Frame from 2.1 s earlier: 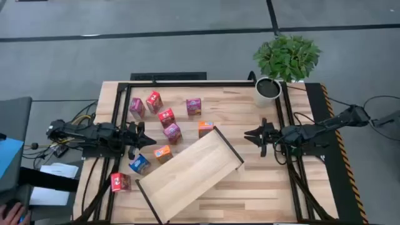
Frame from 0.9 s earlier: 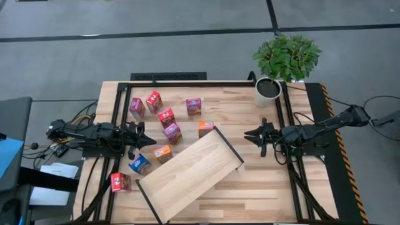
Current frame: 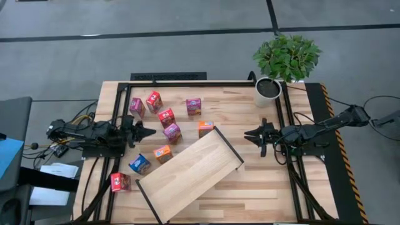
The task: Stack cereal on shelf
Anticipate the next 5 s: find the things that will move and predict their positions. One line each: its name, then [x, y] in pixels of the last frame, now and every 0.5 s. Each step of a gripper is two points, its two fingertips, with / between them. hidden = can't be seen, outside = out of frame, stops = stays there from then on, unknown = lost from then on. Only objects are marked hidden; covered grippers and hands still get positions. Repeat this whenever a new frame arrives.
purple cereal box: [138, 109] [138, 109] [138, 109] [138, 109] [138, 109] [138, 109] [138, 109] [140, 110] [142, 112] [152, 110] [166, 105]
robot's left gripper: [156, 131]/[156, 132] [140, 106]/[135, 111] [125, 92]/[134, 95] [129, 104]/[139, 107] [127, 96]/[138, 100] [128, 102]/[140, 105] [131, 108]/[143, 110] [136, 109]/[140, 109] [139, 111]/[142, 112] [133, 109]/[137, 110] [142, 95]/[143, 95]
robot's right gripper: [244, 137]/[244, 133] [244, 137]/[244, 133] [244, 136]/[244, 132] [244, 136]/[244, 132] [244, 136]/[244, 133] [244, 136]/[244, 133] [244, 136]/[244, 132] [244, 136]/[244, 133] [244, 137]/[244, 135] [244, 138]/[244, 136] [250, 122]/[250, 117]

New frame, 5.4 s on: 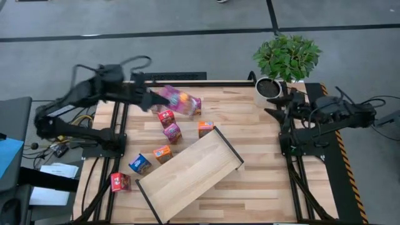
purple cereal box: [177, 101] [193, 116] [201, 125] [206, 131] [210, 135] [213, 138] [214, 140] [214, 140] stops
robot's left gripper: [170, 101]/[171, 102] [194, 122]/[195, 124] [201, 129]/[203, 132] [201, 131]/[203, 134] [209, 136]/[211, 140] [209, 135]/[212, 141] [209, 135]/[212, 142] [208, 131]/[214, 142] [208, 135]/[214, 147] [196, 126]/[203, 138] [184, 118]/[191, 132]
robot's right gripper: [263, 109]/[266, 100] [266, 108]/[270, 98] [266, 109]/[270, 99] [266, 109]/[270, 100] [266, 110]/[270, 100] [266, 110]/[270, 101] [267, 111]/[270, 101] [267, 113]/[270, 102] [254, 124]/[256, 112] [243, 129]/[245, 113] [233, 133]/[233, 118]

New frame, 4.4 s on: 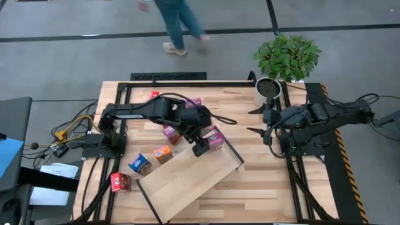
purple cereal box: [213, 141] [213, 143] [213, 143] [213, 143] [214, 144] [216, 145] [224, 150] [226, 152] [227, 154] [229, 156] [230, 157]
robot's left gripper: [200, 133]/[207, 145] [187, 120]/[193, 134] [192, 126]/[196, 134] [201, 133]/[201, 133] [207, 136]/[207, 136] [211, 142]/[211, 142] [215, 149]/[215, 149] [218, 151]/[218, 151] [218, 151]/[218, 151] [219, 155]/[219, 155] [219, 154]/[219, 154]
robot's right gripper: [245, 129]/[247, 113] [234, 133]/[234, 117] [235, 131]/[236, 116] [238, 140]/[238, 130] [232, 154]/[232, 153] [228, 159]/[228, 158] [228, 162]/[228, 161] [229, 162]/[229, 161] [229, 163]/[229, 162] [233, 167]/[233, 166] [233, 167]/[233, 166]

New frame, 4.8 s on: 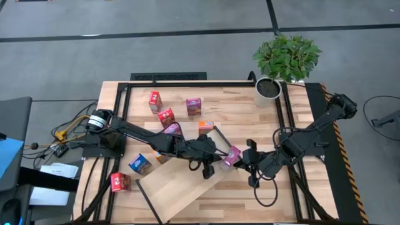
robot's left gripper: [221, 158]/[221, 158] [221, 152]/[221, 152] [221, 150]/[221, 150] [220, 150]/[220, 150] [217, 150]/[217, 150] [219, 150]/[219, 150] [222, 153]/[222, 153] [219, 155]/[219, 155] [196, 132]/[197, 134] [163, 121]/[170, 131] [167, 125]/[174, 135]
robot's right gripper: [234, 167]/[234, 166] [234, 167]/[234, 166] [229, 170]/[229, 169] [228, 165]/[228, 164] [232, 164]/[232, 163] [231, 161]/[231, 159] [231, 161]/[231, 160] [232, 163]/[232, 162] [248, 157]/[248, 154] [255, 155]/[259, 143] [256, 154]/[260, 142]

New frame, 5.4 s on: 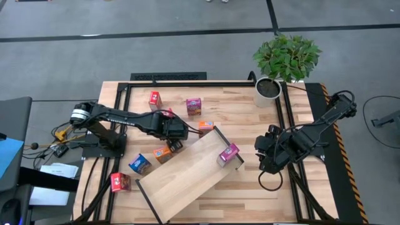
purple cereal box: hidden hidden hidden [193, 124] [207, 137] [214, 142] [212, 143] [209, 143] [204, 146] stops
robot's left gripper: [170, 130]/[174, 137] [172, 132]/[175, 136] [175, 124]/[178, 129] [184, 118]/[187, 123] [200, 133]/[203, 138] [207, 139]/[209, 143] [207, 137]/[210, 142] [211, 135]/[215, 144] [207, 128]/[211, 137] [183, 128]/[183, 128] [189, 142]/[189, 142]

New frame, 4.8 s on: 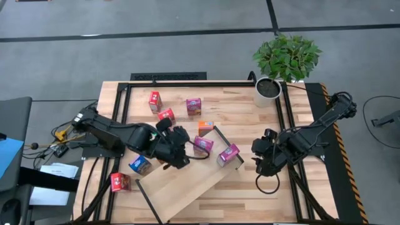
purple cereal box: [203, 147] [205, 147] [207, 147] [210, 148] [213, 149] [215, 149] [218, 148] [220, 148] stops
robot's left gripper: [187, 138]/[187, 138] [194, 145]/[194, 145] [202, 151]/[202, 151] [202, 154]/[202, 154] [201, 151]/[201, 151] [206, 151]/[206, 151] [208, 149]/[208, 149] [210, 149]/[210, 149] [211, 150]/[211, 150] [206, 149]/[206, 149] [192, 108]/[195, 115]

